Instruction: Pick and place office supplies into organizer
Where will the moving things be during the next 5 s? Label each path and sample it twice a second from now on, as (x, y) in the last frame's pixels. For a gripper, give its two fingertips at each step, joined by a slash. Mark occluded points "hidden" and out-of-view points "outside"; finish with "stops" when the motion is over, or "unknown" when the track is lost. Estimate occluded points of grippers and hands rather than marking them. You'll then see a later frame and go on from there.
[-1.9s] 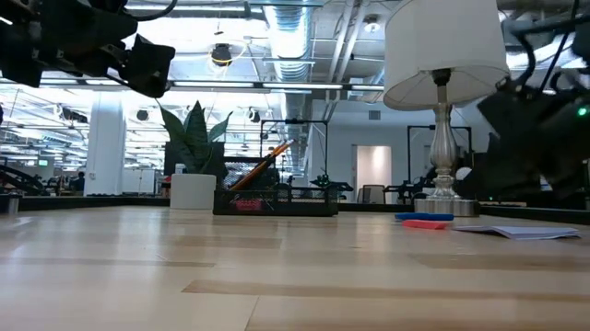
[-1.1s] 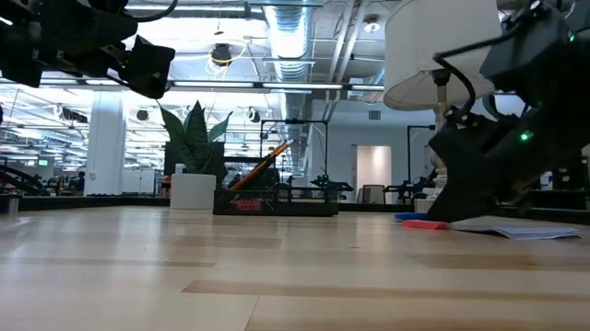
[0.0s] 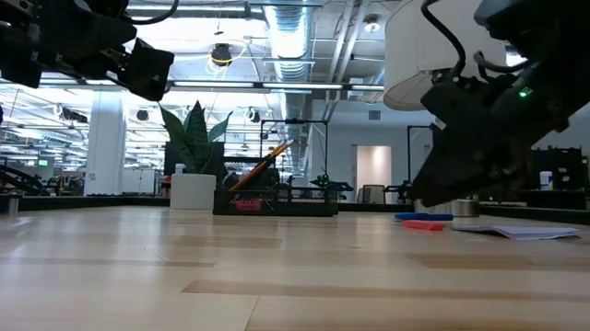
robot's right gripper: (409, 197)/(421, 203) (415, 219)/(440, 226) (391, 239)/(419, 237) (400, 245)/(429, 241) (408, 246)/(437, 241) (415, 244)/(433, 241) (423, 241)/(427, 241) (420, 232)/(424, 231) (409, 205)/(410, 205) (392, 166)/(395, 165) (390, 207)/(424, 207)

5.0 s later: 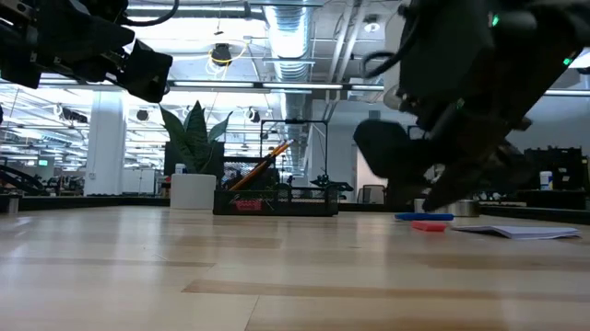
pink eraser: (429, 225) (427, 225) (426, 226) (424, 226) (423, 226) (424, 226) (425, 226) (431, 227) (442, 228) (418, 208) (366, 175)
robot's right gripper: (390, 207)/(424, 207) (387, 228)/(423, 229) (400, 237)/(435, 239) (406, 240)/(442, 243) (417, 247)/(454, 249) (431, 248)/(449, 248) (437, 247)/(446, 247) (436, 236)/(444, 236) (438, 229)/(446, 228) (411, 208)/(418, 207) (361, 178)/(368, 176)

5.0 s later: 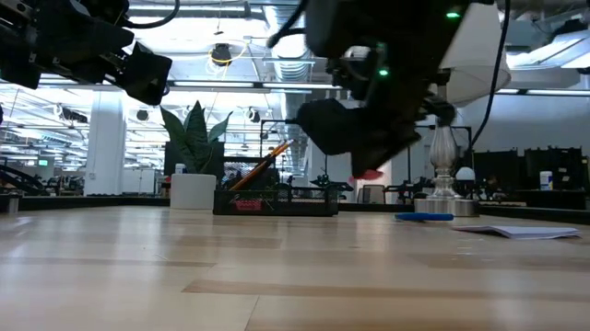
pink eraser: (366, 175) (319, 168) (276, 162) (261, 162) (257, 162) (255, 161) (253, 160) (254, 161) (251, 194) (250, 201) (250, 201)
robot's right gripper: (361, 178)/(368, 176) (306, 162)/(311, 161) (271, 164)/(275, 162) (253, 162)/(256, 161) (252, 162)/(254, 161) (246, 159)/(247, 158) (248, 159)/(249, 158) (247, 159)/(248, 158) (248, 160)/(250, 157) (299, 164)/(299, 160) (410, 150)/(410, 141)

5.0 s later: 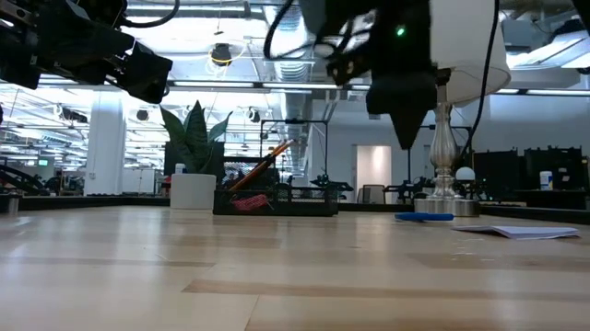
robot's right gripper: (410, 150)/(410, 141) (432, 155)/(435, 140) (452, 206)/(453, 190) (427, 202)/(427, 187) (426, 211)/(425, 196) (427, 158)/(433, 152) (429, 207)/(433, 197) (417, 215)/(421, 204) (415, 221)/(417, 210) (417, 222)/(418, 210) (417, 227)/(417, 215)

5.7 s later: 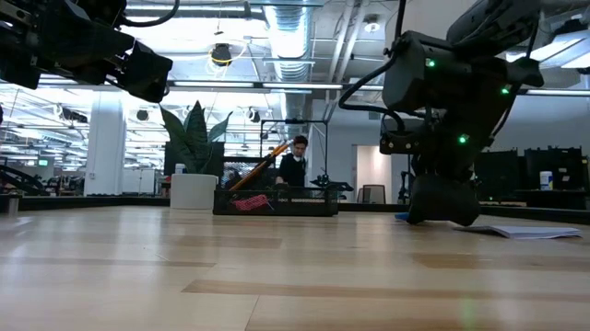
blue-handled scissors: (425, 217) (420, 215) (393, 194) (351, 216) (343, 222) (343, 222) (343, 222) (345, 222) (357, 222) (381, 223) (374, 211)
robot's right gripper: (422, 237)/(421, 227) (424, 235)/(424, 234) (415, 223)/(415, 223) (401, 202)/(401, 202) (362, 181)/(364, 181) (360, 197)/(374, 196) (361, 200)/(372, 199) (365, 214)/(378, 213) (374, 240)/(386, 236) (373, 237)/(375, 236) (365, 207)/(366, 207)

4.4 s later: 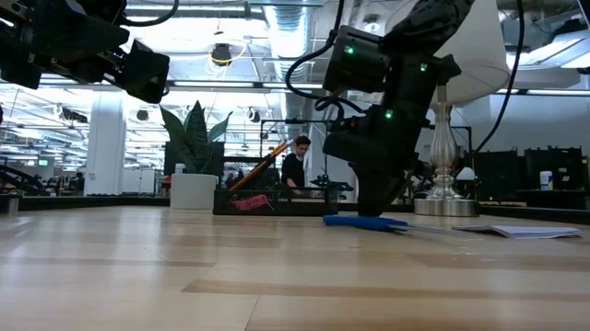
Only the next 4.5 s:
blue-handled scissors: (383, 225) (375, 214) (350, 181) (310, 138) (289, 128) (268, 119) (259, 125) (259, 143) (266, 153) (270, 155)
robot's right gripper: (374, 241)/(375, 241) (366, 210)/(367, 210) (349, 186)/(350, 186) (310, 96)/(311, 96) (293, 67)/(294, 67) (277, 90)/(277, 90) (277, 91)/(277, 91) (273, 109)/(276, 109) (260, 105)/(276, 105) (271, 94)/(289, 87)

